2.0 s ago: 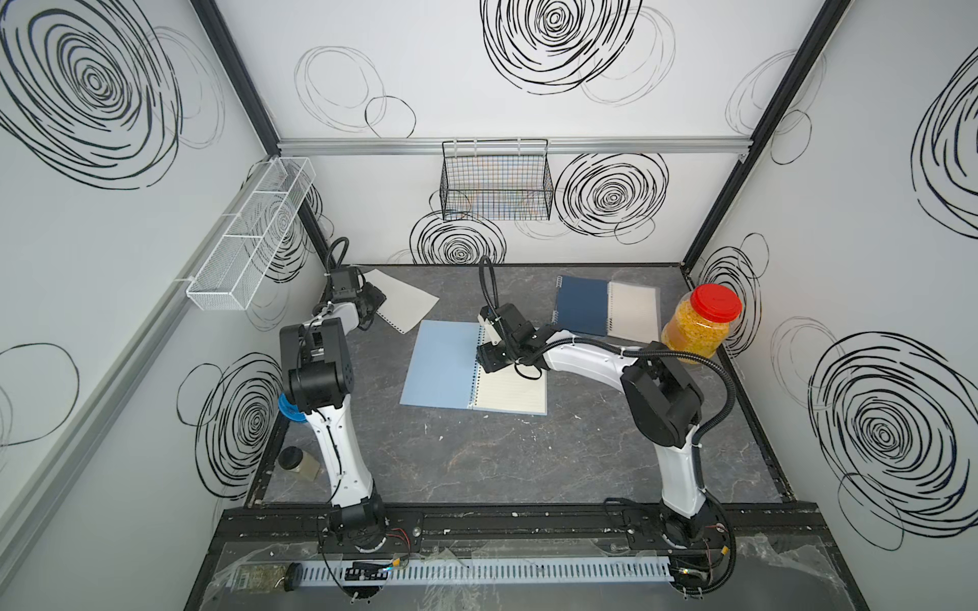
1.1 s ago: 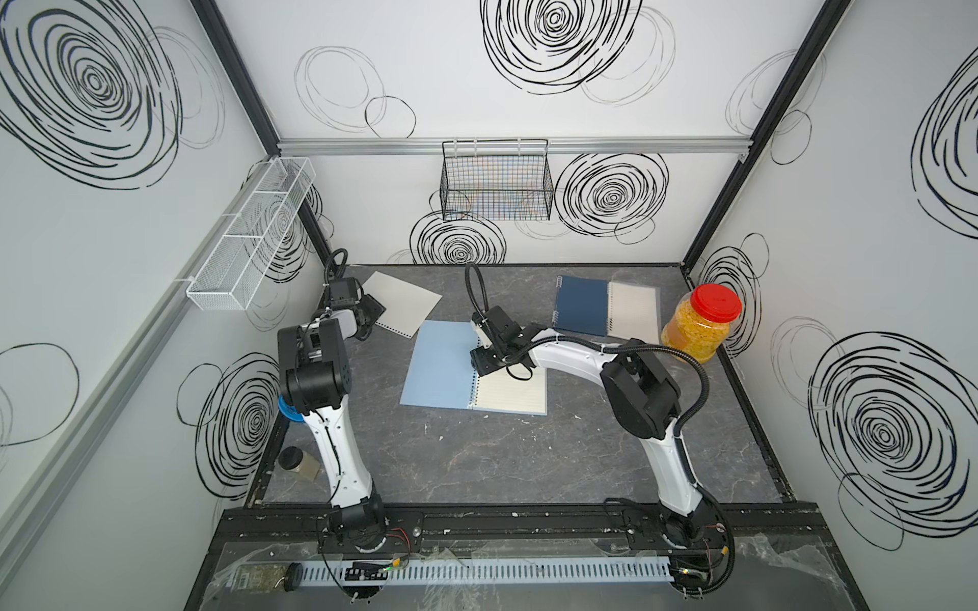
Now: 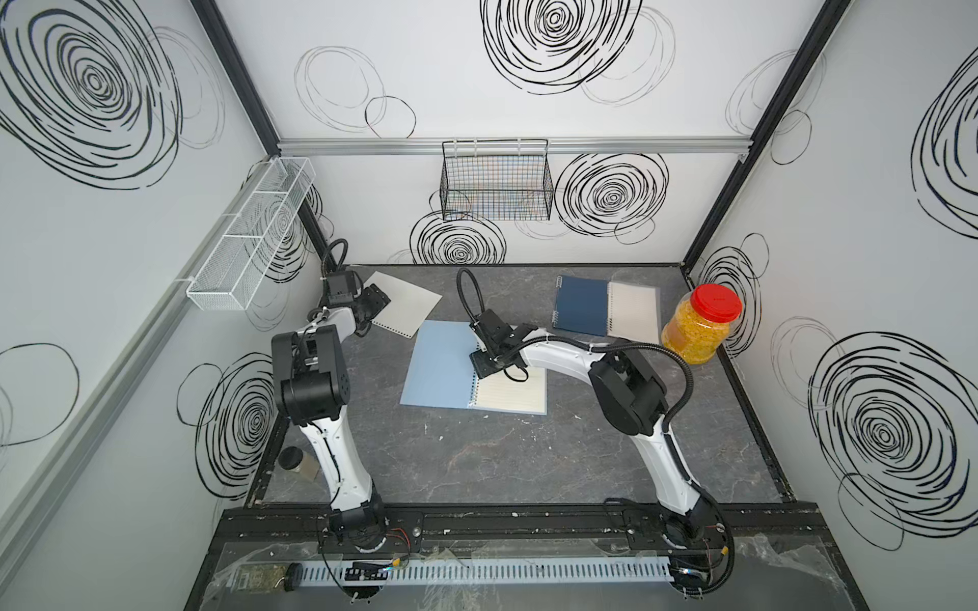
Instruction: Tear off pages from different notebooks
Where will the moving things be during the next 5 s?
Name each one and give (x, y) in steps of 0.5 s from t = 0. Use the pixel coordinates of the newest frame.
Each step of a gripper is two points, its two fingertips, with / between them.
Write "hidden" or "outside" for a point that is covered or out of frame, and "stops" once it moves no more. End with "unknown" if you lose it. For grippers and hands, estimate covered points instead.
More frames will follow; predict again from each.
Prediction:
light blue spiral notebook: (475, 367) (483, 368) (493, 369) (500, 370) (500, 370) (498, 370) (490, 371) (482, 373) stops
robot's left gripper: (370, 313)/(387, 296) (397, 309)/(415, 297) (421, 326)/(441, 317) (463, 352)/(485, 350) (507, 388)/(528, 391) (498, 393)/(517, 392) (466, 379)/(486, 375) (445, 375)/(466, 369) stops
robot's right gripper: (476, 367)/(495, 359) (484, 367)/(503, 361) (496, 368)/(516, 364) (517, 350)/(539, 350) (515, 322)/(534, 322) (518, 330)/(536, 330) (528, 364)/(547, 364) (526, 382)/(544, 385) (522, 348)/(536, 354) (512, 346)/(522, 355) (510, 338)/(518, 347)

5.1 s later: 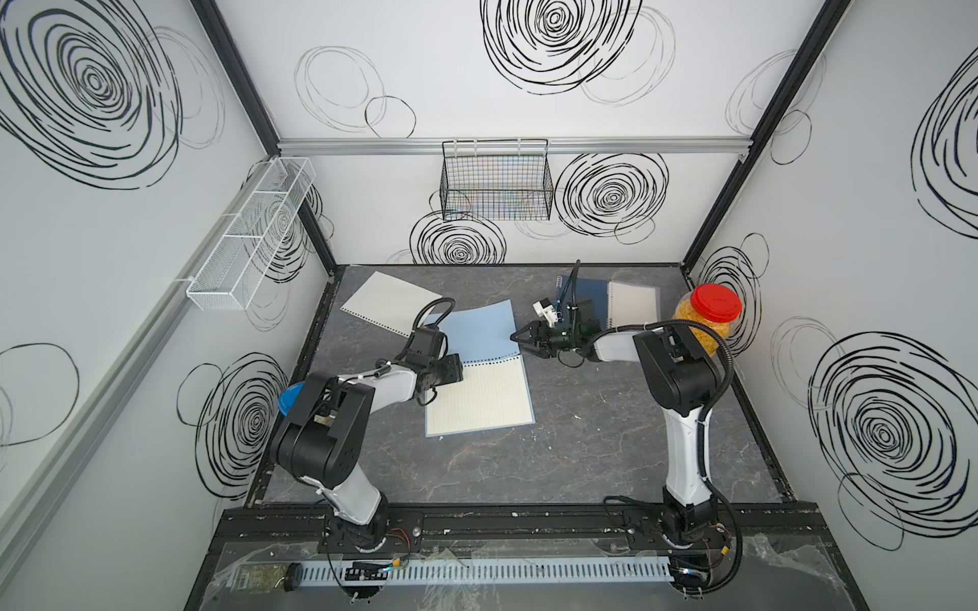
light blue spiral notebook: (480, 370) (480, 368) (481, 364) (486, 354) (492, 355) (496, 364) (498, 366) (499, 365) (501, 357) (502, 348) (504, 343)
robot's left gripper: (442, 373)/(462, 369) (444, 371)/(463, 366) (445, 370)/(464, 366) (446, 364)/(466, 360) (424, 299)/(447, 294) (439, 283)/(463, 283) (445, 285)/(467, 299) (464, 280)/(478, 302) (480, 302)/(486, 314) (479, 309)/(480, 310) (478, 309)/(479, 309)
robot's right gripper: (510, 338)/(517, 347) (502, 337)/(508, 341) (509, 340)/(510, 341) (512, 328)/(512, 328) (518, 337)/(519, 336) (521, 336)/(522, 334) (521, 340)/(521, 339) (524, 339)/(524, 338) (527, 333)/(528, 331) (529, 326)/(537, 315) (553, 320)/(567, 306)

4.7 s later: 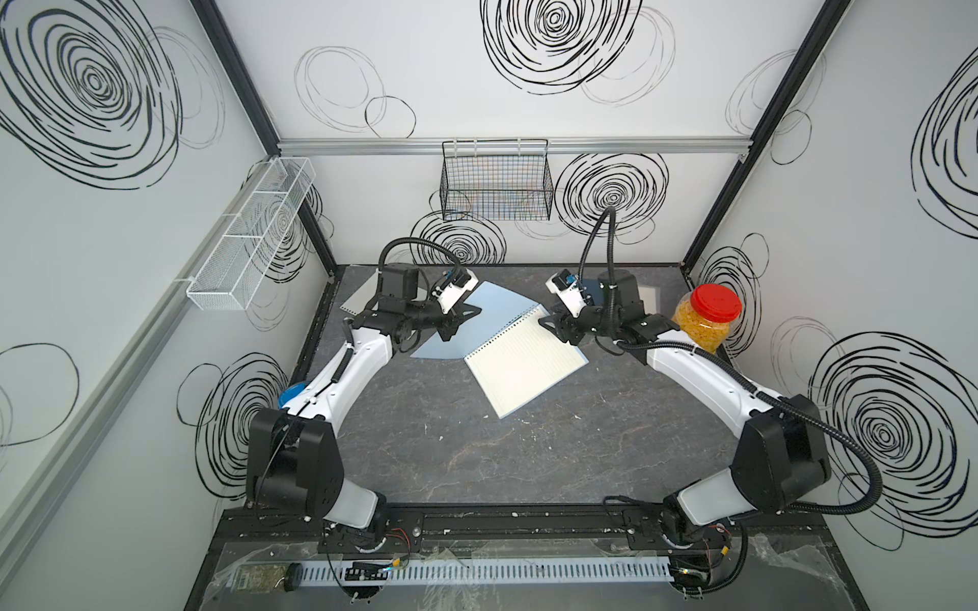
light blue spiral notebook: (504, 345) (504, 342) (506, 342) (512, 351) (517, 357) (520, 362) (523, 366) (526, 361) (528, 349) (565, 341) (633, 365)
robot's left gripper: (479, 309)/(479, 310) (479, 309)/(479, 309) (481, 309)/(482, 310) (490, 316)/(490, 317) (513, 320)/(521, 343) (501, 310)/(510, 331) (506, 315)/(513, 330) (518, 331)/(522, 340) (519, 335)/(520, 336) (559, 325)/(560, 326) (617, 343)/(618, 343)
robot's right gripper: (539, 322)/(551, 309) (551, 320)/(562, 306) (546, 329)/(550, 321) (544, 327)/(544, 327) (543, 328)/(543, 327) (542, 327)/(542, 326) (540, 331)/(540, 331) (541, 328)/(541, 327) (550, 306)/(557, 300) (586, 283)/(600, 281) (601, 273)/(619, 274)

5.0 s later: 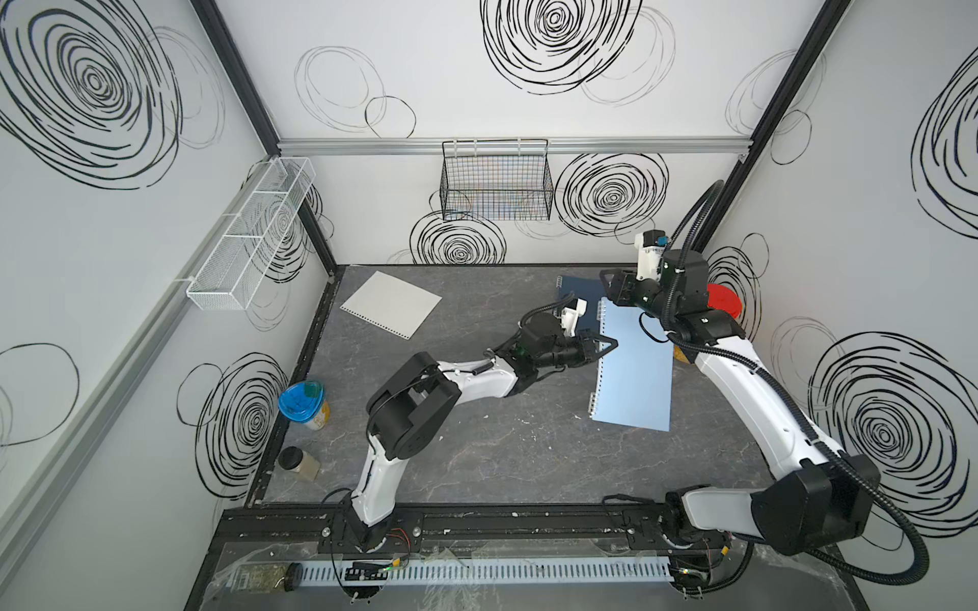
light blue spiral notebook: (633, 365) (674, 393) (674, 401) (675, 410) (672, 415) (658, 409) (654, 410) (654, 411) (659, 412) (679, 417) (680, 418)
robot's left gripper: (617, 343)/(618, 343) (649, 369)/(649, 368) (663, 373)/(663, 372) (658, 390)/(659, 389) (645, 402)/(657, 392) (625, 381)/(653, 373) (607, 388)/(641, 388) (605, 395)/(639, 398) (616, 401)/(649, 404) (644, 411)/(675, 412) (615, 373)/(646, 377)

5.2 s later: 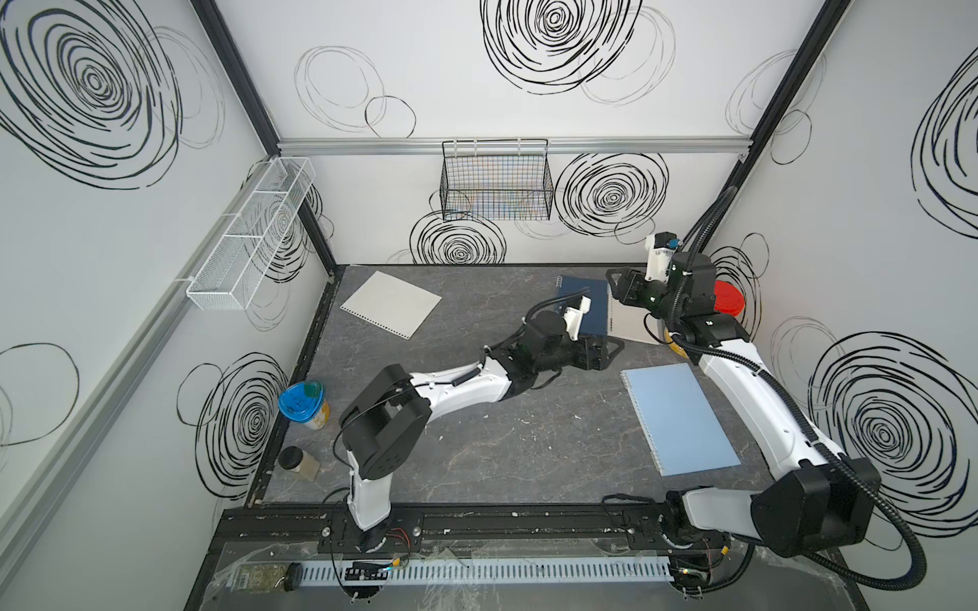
dark blue spiral notebook: (581, 305) (581, 305) (581, 305) (581, 305) (581, 305) (581, 305) (577, 308) (567, 315) (545, 341) (541, 350) (541, 351)
robot's left gripper: (595, 338)/(622, 343) (493, 319)/(521, 320) (456, 329)/(485, 327) (451, 332)/(481, 329) (452, 336)/(481, 334) (452, 335)/(481, 333) (454, 335)/(483, 334) (455, 337)/(484, 336) (459, 342)/(488, 341) (480, 350)/(508, 350) (502, 359)/(528, 360)
robot's right gripper: (608, 273)/(626, 276) (596, 300)/(612, 304) (562, 314)/(578, 316) (552, 306)/(567, 307) (552, 312)/(566, 313) (552, 312)/(561, 313) (550, 322)/(558, 323) (542, 336)/(549, 335) (528, 370)/(534, 369) (521, 358)/(533, 357) (555, 342)/(568, 344)

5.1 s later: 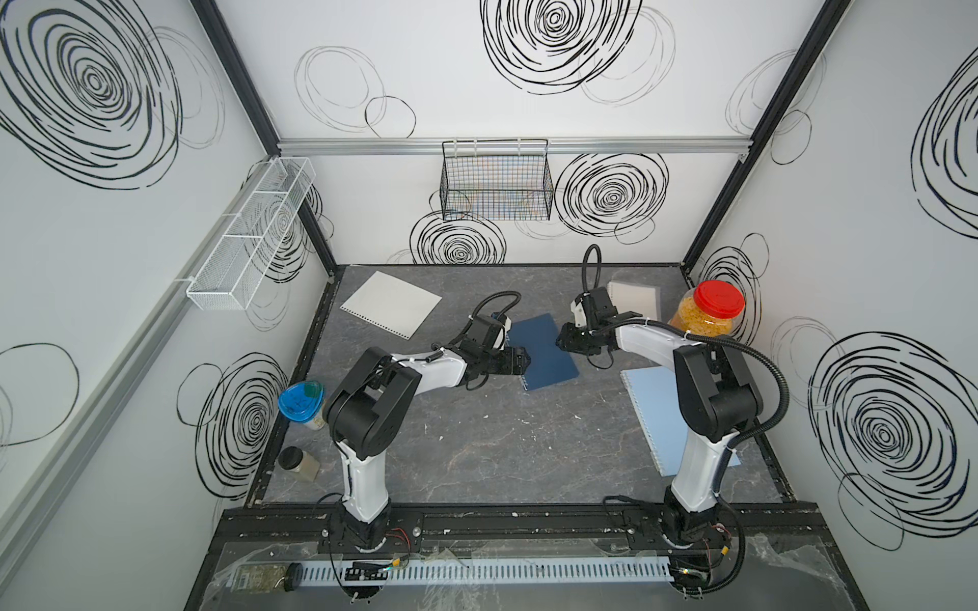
dark blue spiral notebook: (541, 351) (541, 351) (541, 351) (541, 351) (541, 350) (543, 347) (545, 345) (544, 347) (541, 350) (532, 354) (521, 360)
robot's left gripper: (504, 360)/(530, 361) (508, 363)/(533, 364) (513, 365)/(535, 366) (517, 366)/(539, 366) (518, 365)/(539, 366) (520, 364)/(541, 365) (521, 360)/(541, 360) (503, 350)/(523, 350) (489, 335)/(511, 334) (477, 326)/(499, 326) (464, 320)/(494, 323)
robot's right gripper: (556, 343)/(569, 346) (555, 346)/(568, 348) (556, 347)/(568, 350) (555, 346)/(568, 348) (554, 343)/(567, 345) (552, 338)/(564, 339) (552, 338)/(553, 338) (542, 340)/(546, 340) (510, 339)/(518, 338) (505, 331)/(517, 326) (524, 320)/(549, 312)

